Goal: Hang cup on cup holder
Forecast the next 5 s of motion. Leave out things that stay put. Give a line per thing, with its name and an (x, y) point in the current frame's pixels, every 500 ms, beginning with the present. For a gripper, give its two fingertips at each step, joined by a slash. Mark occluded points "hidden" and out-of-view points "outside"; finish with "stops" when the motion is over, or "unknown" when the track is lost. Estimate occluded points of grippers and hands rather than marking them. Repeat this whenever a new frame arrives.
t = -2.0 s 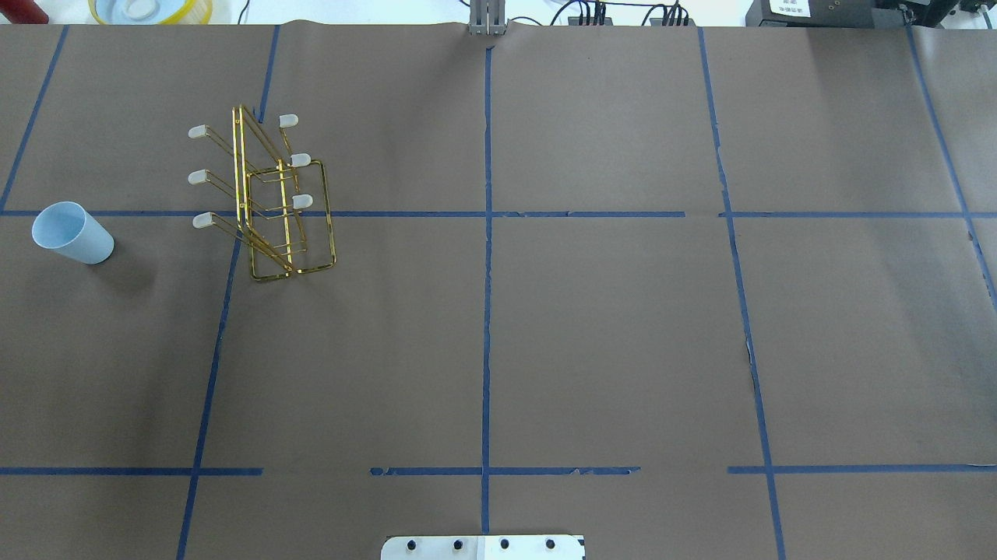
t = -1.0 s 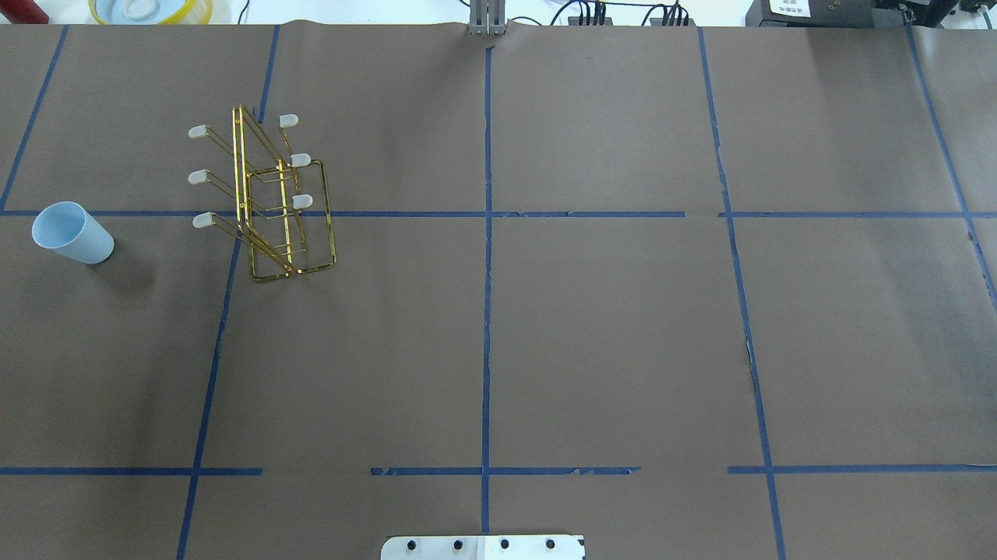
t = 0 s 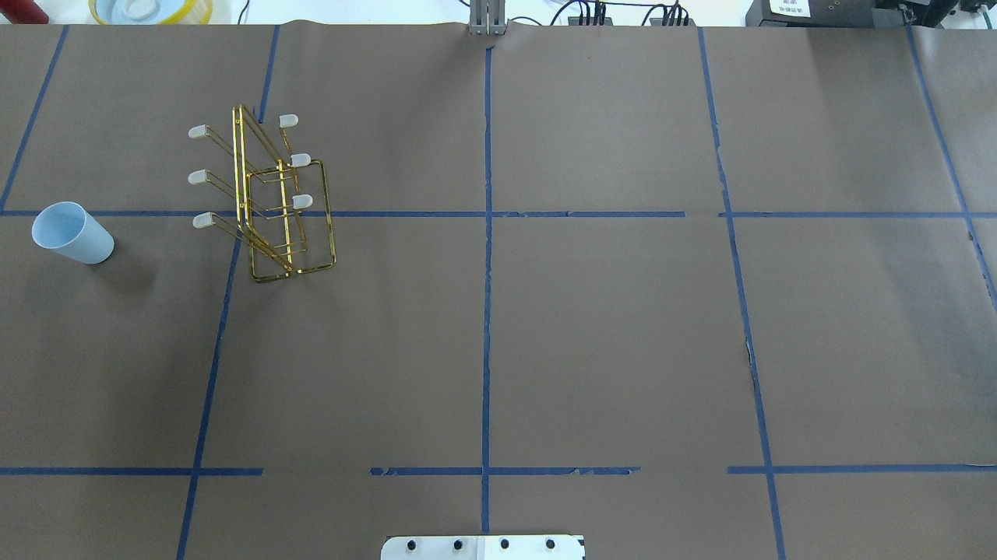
robot's left gripper: outside outside outside outside outside outside/(7, 167) outside/(17, 190) outside/(17, 209) outside/(16, 217) outside/(38, 230) (6, 235)/(66, 239)

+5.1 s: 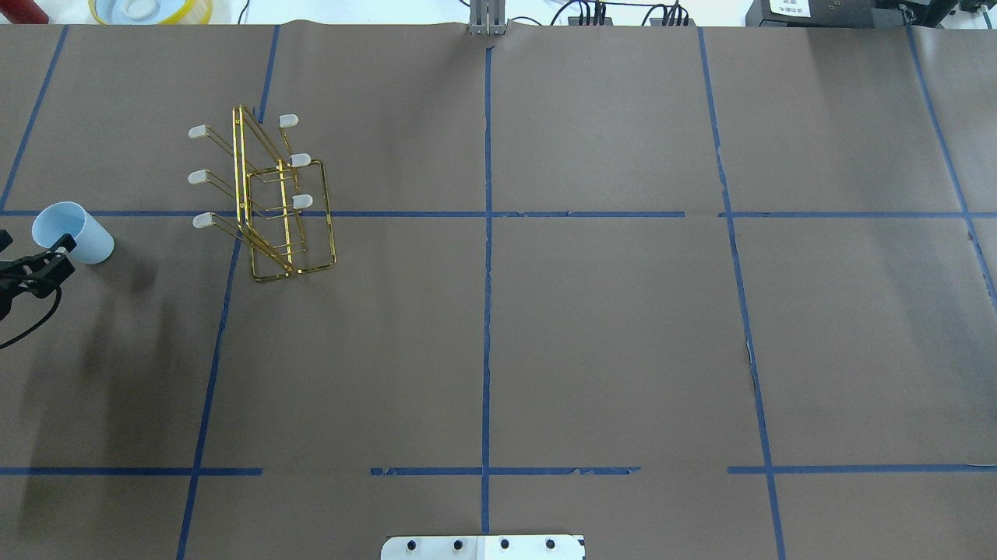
robot's left gripper: (10, 235)/(70, 240) (32, 239)/(89, 243) (54, 244)/(109, 248) (60, 246)/(115, 250) (58, 246)/(113, 251) (65, 246)/(118, 250) (66, 248)/(118, 252) (69, 238)/(119, 241) (66, 228)/(116, 230) (69, 231)/(115, 233) (77, 232)/(115, 234)

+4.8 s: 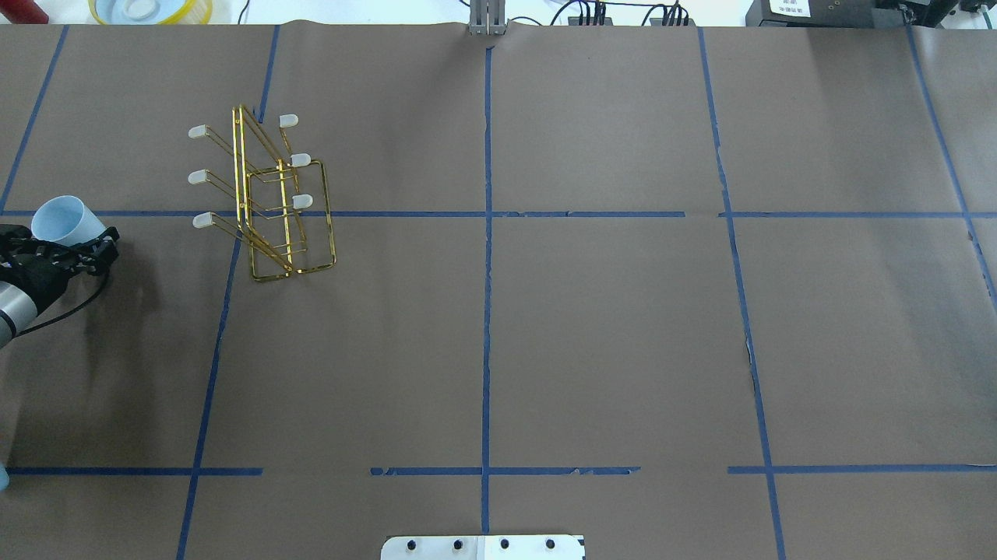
light blue cup: (70, 226) (72, 218) (59, 198) (41, 174) (32, 157) (13, 130) (2, 120) (0, 134) (8, 160) (46, 170) (88, 180)
robot's left gripper: (73, 232)/(115, 234) (81, 225)/(118, 226) (66, 203)/(107, 213) (46, 174)/(94, 189) (22, 138)/(77, 170) outside/(24, 131) outside outside outside (20, 130)/(9, 151) (75, 147)/(61, 167)

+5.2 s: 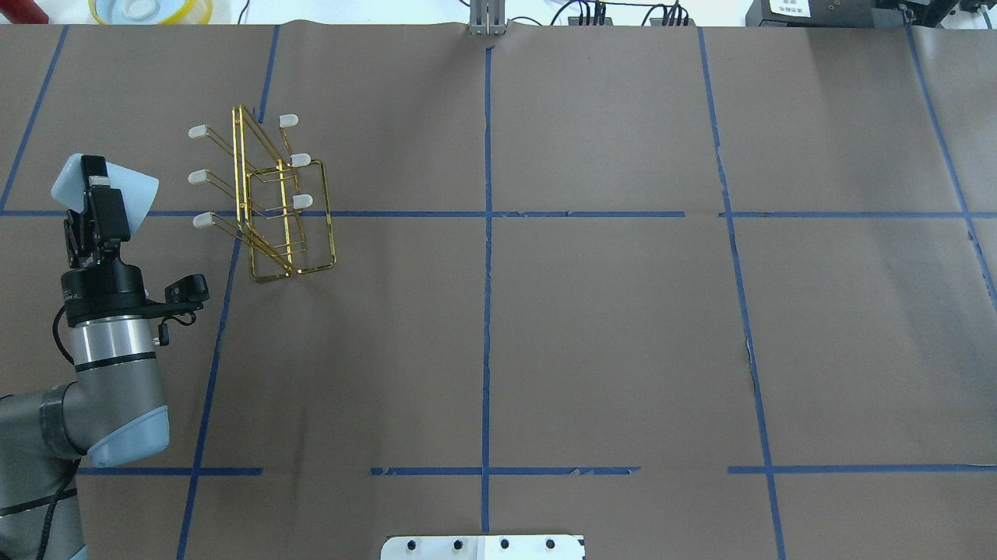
light blue cup: (107, 190) (138, 193) (164, 194) (174, 195) (182, 197) (186, 200) (187, 201) (204, 217) (217, 229) stops
robot's left gripper: (94, 157)/(79, 175) (127, 164)/(108, 180) (153, 167)/(133, 183) (165, 168)/(144, 184) (175, 170)/(154, 187) (178, 173)/(158, 190) (179, 174)/(159, 191) (182, 177)/(157, 200) (174, 174)/(152, 198) (101, 173)/(91, 199) (15, 167)/(42, 198)

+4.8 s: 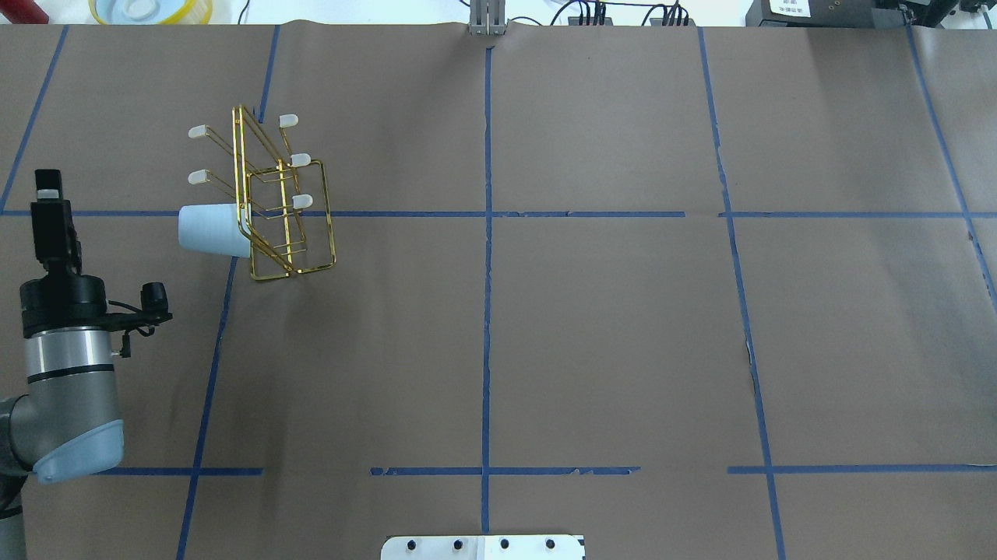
robot's left gripper: (49, 170)/(58, 199) outside/(52, 204) (9, 180)/(97, 214) (43, 184)/(121, 208) (62, 190)/(122, 205) (54, 236)/(106, 233) outside/(38, 229) outside outside outside outside

